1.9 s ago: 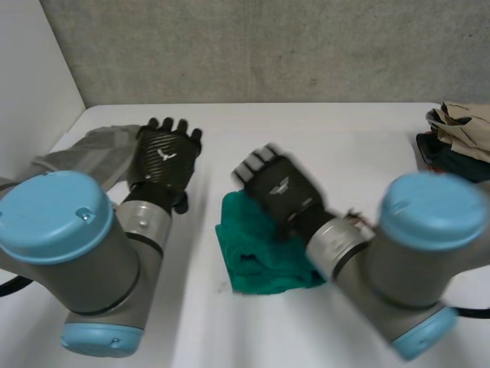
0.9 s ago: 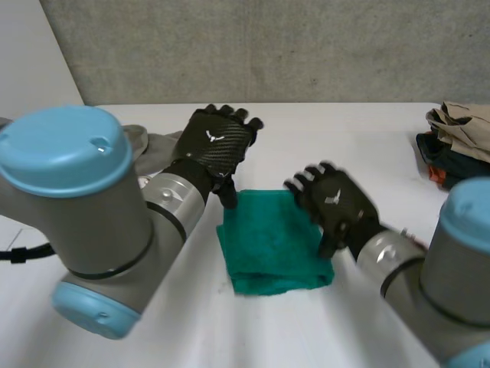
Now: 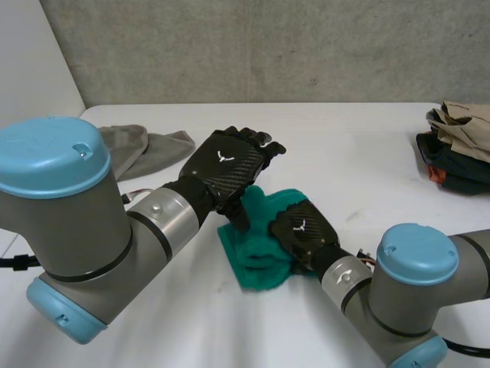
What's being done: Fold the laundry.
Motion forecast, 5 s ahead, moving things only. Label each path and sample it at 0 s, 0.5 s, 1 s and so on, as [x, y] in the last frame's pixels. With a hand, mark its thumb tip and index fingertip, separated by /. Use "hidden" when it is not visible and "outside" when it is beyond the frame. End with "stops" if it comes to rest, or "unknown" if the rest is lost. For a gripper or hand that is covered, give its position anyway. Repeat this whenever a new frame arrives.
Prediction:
green towel: [269, 238] [280, 229] [292, 205] [328, 166] [394, 135] [459, 104] [481, 108] [478, 118] stops
left robot hand: [244, 228]/[283, 150] [238, 224]/[274, 145] [233, 222]/[268, 142] [233, 222]/[268, 142] [234, 223]/[268, 144] [235, 225]/[269, 146] [235, 226]/[269, 147] [217, 194]/[247, 109] [123, 130]/[128, 50] [83, 177]/[100, 132] [90, 181]/[100, 145]
right robot hand: [297, 270]/[272, 229] [314, 258]/[287, 217] [328, 228]/[300, 190] [334, 192]/[306, 159] outside outside outside outside [430, 128]/[424, 54] [351, 276]/[311, 210] [352, 268]/[313, 201]

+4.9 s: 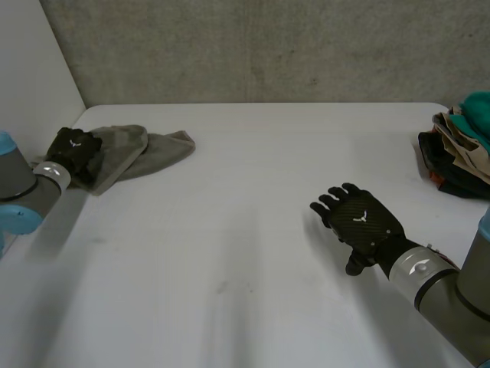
grey towel: [107, 158] [109, 157] [191, 180] [253, 222] [251, 222] [262, 210] [295, 226] [311, 235] [301, 231] [272, 115] [258, 180]
left robot hand: [90, 182]/[100, 143] [92, 176]/[100, 153] [193, 170]/[208, 126] [214, 218]/[240, 144] [188, 274]/[214, 214] [207, 267]/[230, 207] [266, 285]/[273, 232] [279, 278]/[280, 231] [221, 231]/[234, 191] [190, 65]/[196, 44] [216, 208]/[237, 167]
right robot hand: [351, 272]/[312, 205] [354, 254]/[315, 184] [390, 229]/[364, 159] [390, 233]/[365, 161] [284, 280]/[267, 212] [308, 202]/[293, 164] [317, 186]/[300, 147] [333, 188]/[312, 150] [356, 217]/[332, 185] [371, 83]/[357, 53] [351, 188]/[332, 159]

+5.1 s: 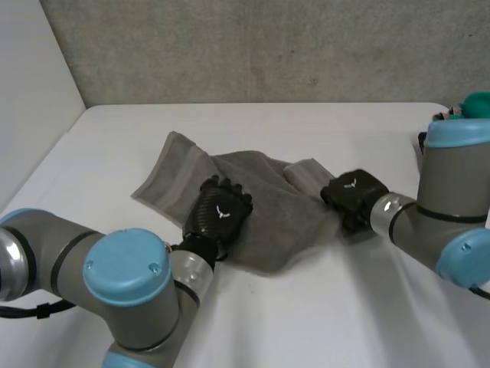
grey towel: [256, 205] [276, 210] [280, 212] [280, 212] [282, 212] [278, 209] [283, 217] [269, 206] [266, 200] [273, 207] [281, 207]
left robot hand: [224, 256]/[249, 209] [148, 228]/[178, 169] [163, 221]/[188, 186] [170, 217]/[189, 191] [175, 212]/[190, 190] [146, 208]/[164, 181] [149, 208]/[165, 176] [149, 205]/[163, 169] [146, 199]/[159, 158] [113, 207]/[129, 161] [107, 204]/[123, 154]
right robot hand: [346, 227]/[325, 198] [397, 229]/[377, 199] [397, 237]/[377, 207] [394, 241]/[374, 209] [394, 241]/[374, 209] [405, 234]/[383, 204] [402, 208]/[378, 180] [374, 216]/[351, 186] [370, 232]/[349, 189] [408, 229]/[384, 191] [425, 203]/[401, 167]

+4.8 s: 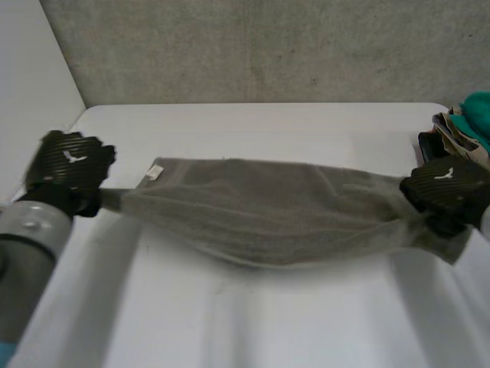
grey towel: [277, 211] [286, 202] [294, 193] [296, 196] [298, 198] [296, 202] [281, 147] [266, 96] [269, 171] [271, 176] [267, 169]
left robot hand: [93, 212]/[110, 163] [126, 192]/[143, 141] [159, 172]/[176, 120] [203, 210]/[219, 166] [247, 249]/[263, 212] [182, 222]/[197, 177] [91, 205]/[115, 158] outside [142, 178]/[151, 146] [131, 184]/[142, 144] [122, 179]/[134, 136]
right robot hand: [431, 227]/[404, 192] [417, 168]/[396, 130] [403, 109]/[387, 67] [400, 124]/[382, 85] [398, 138]/[377, 103] [420, 177]/[390, 144] [446, 143]/[423, 121] [411, 80]/[401, 63] [379, 200]/[362, 168] [390, 224]/[375, 187] [384, 226]/[366, 190]

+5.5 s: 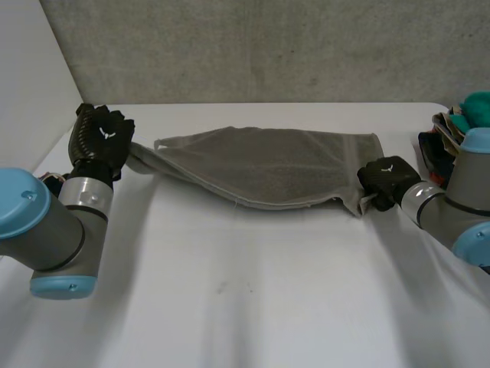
grey towel: [264, 166] [269, 193] [276, 206] [273, 116] [263, 114] [270, 202] [280, 215] [281, 204] [280, 196] [280, 196] [293, 200]
left robot hand: [119, 176]/[131, 133] [92, 208]/[115, 164] [124, 200]/[148, 164] [143, 172]/[157, 143] [135, 197]/[148, 167] [111, 234]/[135, 203] [127, 221]/[148, 191] [155, 180]/[169, 149] [166, 154]/[180, 121] [132, 176]/[149, 140] [137, 187]/[155, 145]
right robot hand: [377, 205]/[362, 182] [428, 216]/[417, 193] [430, 198]/[423, 174] [416, 177]/[413, 153] [384, 189]/[374, 163] [429, 243]/[405, 214] [440, 238]/[415, 209] [422, 195]/[405, 157] [413, 169]/[401, 116] [417, 214]/[403, 163] [421, 228]/[413, 200]

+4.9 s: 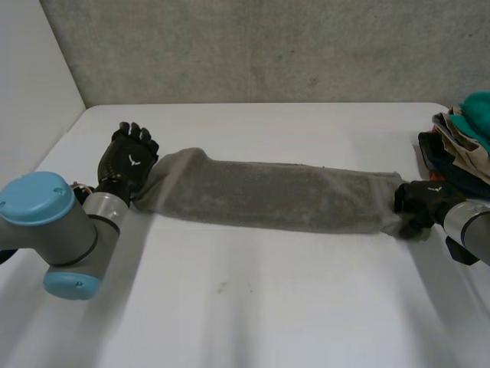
grey towel: [280, 196] [343, 213] [272, 204] [272, 205] [303, 215] [292, 221] [296, 224] [297, 225] [294, 225] [294, 214] [308, 182]
left robot hand: [139, 188]/[156, 147] [129, 184]/[149, 136] [129, 186]/[151, 129] [224, 189]/[257, 123] [217, 215]/[248, 154] [198, 210]/[224, 142] [269, 198]/[295, 123] [261, 264]/[283, 199] [250, 215]/[292, 138] [248, 219]/[289, 142] [246, 216]/[286, 138]
right robot hand: [405, 234]/[397, 205] [487, 205]/[475, 178] [222, 230]/[198, 199] [347, 258]/[325, 200] [392, 232]/[380, 205] [280, 233]/[252, 199] [334, 215]/[322, 146] [341, 259]/[322, 200] [324, 275]/[294, 205] [317, 244]/[298, 200] [334, 184]/[315, 146]

